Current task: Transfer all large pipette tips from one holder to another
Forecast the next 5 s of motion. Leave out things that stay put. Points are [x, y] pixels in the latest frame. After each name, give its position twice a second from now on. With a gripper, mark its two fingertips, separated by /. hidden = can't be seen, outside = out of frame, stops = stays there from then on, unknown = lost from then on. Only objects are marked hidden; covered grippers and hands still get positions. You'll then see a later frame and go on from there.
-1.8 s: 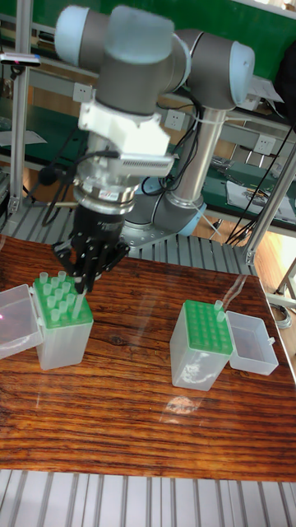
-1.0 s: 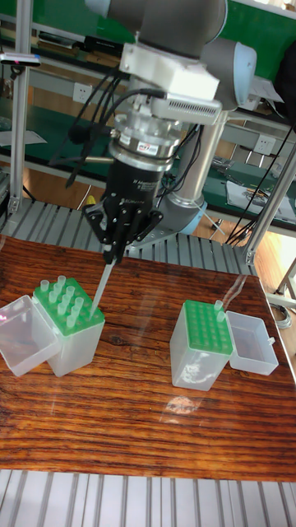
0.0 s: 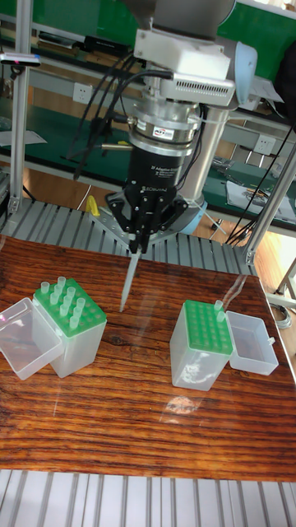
clear pipette tip: [130, 278] [134, 284] [137, 291] [162, 291] [200, 288] [239, 285] [238, 293] [237, 300] stops
black two-finger gripper: [134, 252]/[143, 252] [138, 258]/[147, 257] [142, 263]/[151, 262] [167, 264]/[176, 263] [206, 262]/[215, 262] [245, 259]/[254, 260] [244, 268]/[254, 269] [243, 275]/[253, 276] stops

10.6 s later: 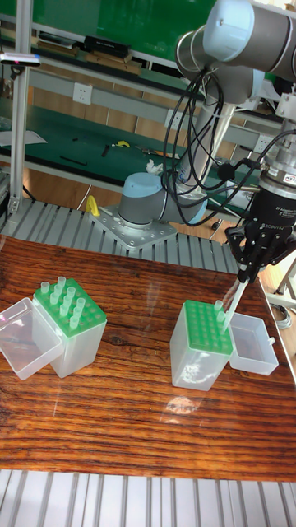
clear pipette tip: [234, 307] [232, 311] [230, 315] [232, 317] [233, 319] [234, 319] [234, 319] [236, 318] [239, 318] [238, 321] [228, 339]
clear tip box with green rack: [218, 345] [219, 346] [219, 346] [220, 347] [221, 349] [221, 349] [222, 349] [223, 348] stops
black two-finger gripper: [241, 281]/[251, 282] [240, 286]/[250, 287] [239, 290]/[249, 291] [241, 293]/[251, 294] [243, 294]/[253, 295] [244, 294]/[254, 295] [245, 294]/[254, 295] [247, 293]/[256, 294] [249, 292]/[257, 292] [248, 292]/[259, 291] [240, 291]/[261, 290]

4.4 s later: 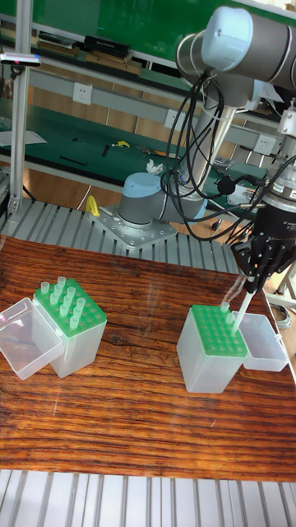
clear pipette tip: [240, 318] [230, 335] [221, 353] stops
black two-finger gripper: [250, 292]/[259, 291] [242, 291]/[261, 290] [234, 290]/[263, 290] [236, 293]/[262, 292] [211, 294]/[234, 293] [179, 295]/[200, 293] [152, 291]/[173, 289] [119, 287]/[140, 285] [110, 295]/[131, 292] [104, 302]/[124, 298] [98, 309]/[117, 304]

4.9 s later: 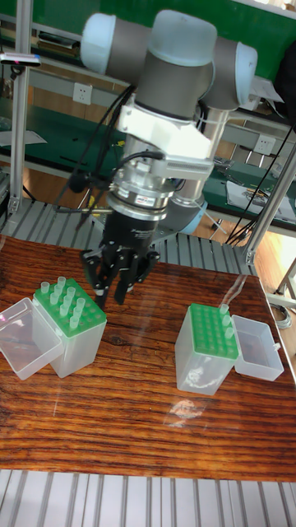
black two-finger gripper: [99, 308]/[119, 303] [90, 312]/[110, 308] [81, 316]/[102, 314] [72, 320]/[94, 319] [66, 324]/[86, 323] [67, 328]/[86, 327] [66, 327]/[85, 326] [65, 326]/[83, 325] [65, 326]/[82, 325] [67, 326]/[81, 325] [69, 326]/[80, 325]

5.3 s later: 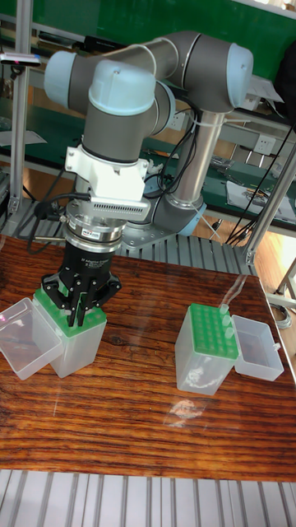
clear pipette tip: [71, 341] [72, 339] [77, 330] [83, 317] [92, 296] [106, 286] [120, 279] [137, 275] [166, 280] [195, 285] [218, 289]
black two-finger gripper: [70, 326]/[80, 325] [72, 323]/[81, 322] [78, 312]/[87, 311] [86, 297]/[95, 296] [96, 272]/[106, 271] [110, 260]/[120, 260] [125, 251]/[135, 252] [143, 246]/[153, 246] [173, 251]/[184, 251] [204, 256]/[214, 256] [228, 260]/[238, 260]

